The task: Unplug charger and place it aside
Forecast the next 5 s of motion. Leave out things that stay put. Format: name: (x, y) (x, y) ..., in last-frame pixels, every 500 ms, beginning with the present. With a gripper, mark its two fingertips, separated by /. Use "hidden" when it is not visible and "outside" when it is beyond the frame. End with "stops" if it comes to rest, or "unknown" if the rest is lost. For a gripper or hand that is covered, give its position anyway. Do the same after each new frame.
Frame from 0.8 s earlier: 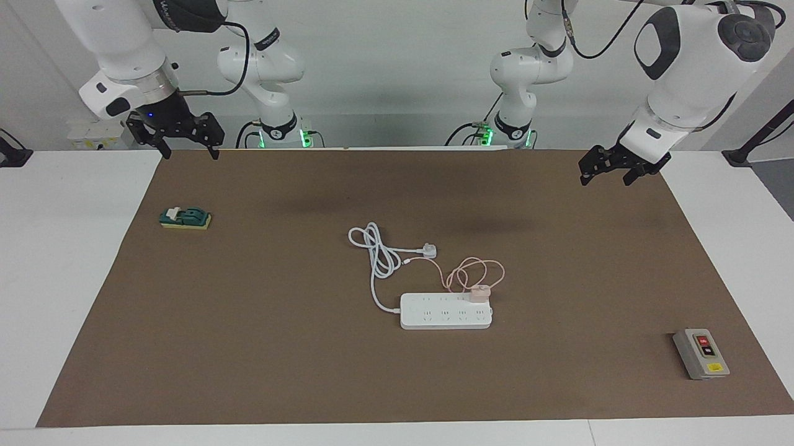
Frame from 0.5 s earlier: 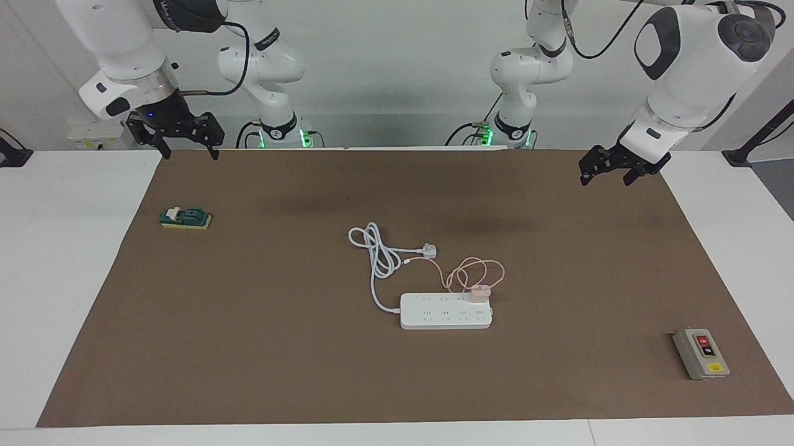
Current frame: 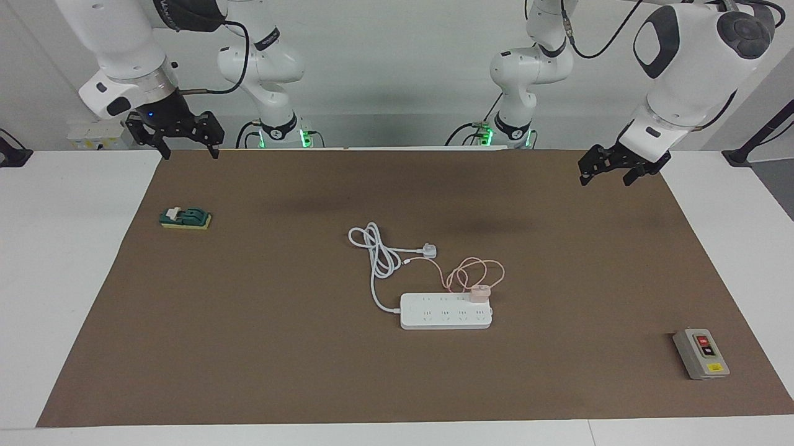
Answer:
robot's left gripper: (586, 182)/(626, 181) (601, 181)/(640, 179) (606, 187)/(638, 174) (582, 220)/(591, 190) (546, 265)/(532, 231) (511, 289)/(496, 256) (494, 306)/(482, 273) (492, 310)/(481, 278) (487, 308)/(478, 280) (481, 302)/(478, 291) (481, 301)/(479, 290)
robot's right gripper: (170, 156)/(215, 155) (198, 162)/(238, 166) (291, 204)/(318, 221) (359, 234)/(373, 261) (407, 270)/(414, 302) (419, 291)/(424, 324) stops

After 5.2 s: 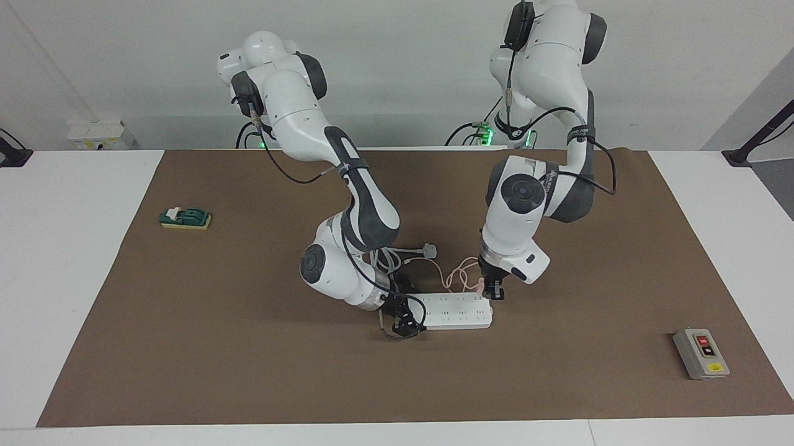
pink charger with cable: (485, 287) (548, 253) (632, 217) (637, 223) (595, 253) (587, 247) stops
robot's left gripper: (488, 296)/(486, 285) (550, 260)/(550, 249) (639, 222)/(642, 212) (635, 230)/(639, 221) (629, 230)/(639, 209) (620, 202)/(648, 186) (599, 174)/(635, 165) (605, 163)/(643, 157) (600, 167)/(638, 163) (596, 168)/(635, 164) (592, 169)/(632, 166)
robot's right gripper: (418, 297)/(423, 328) (418, 296)/(423, 328) (392, 282)/(397, 318) (304, 234)/(317, 267) (217, 210)/(244, 229) (164, 190)/(207, 193) (150, 157)/(197, 154) (145, 169)/(193, 166) (147, 162)/(193, 159) stops

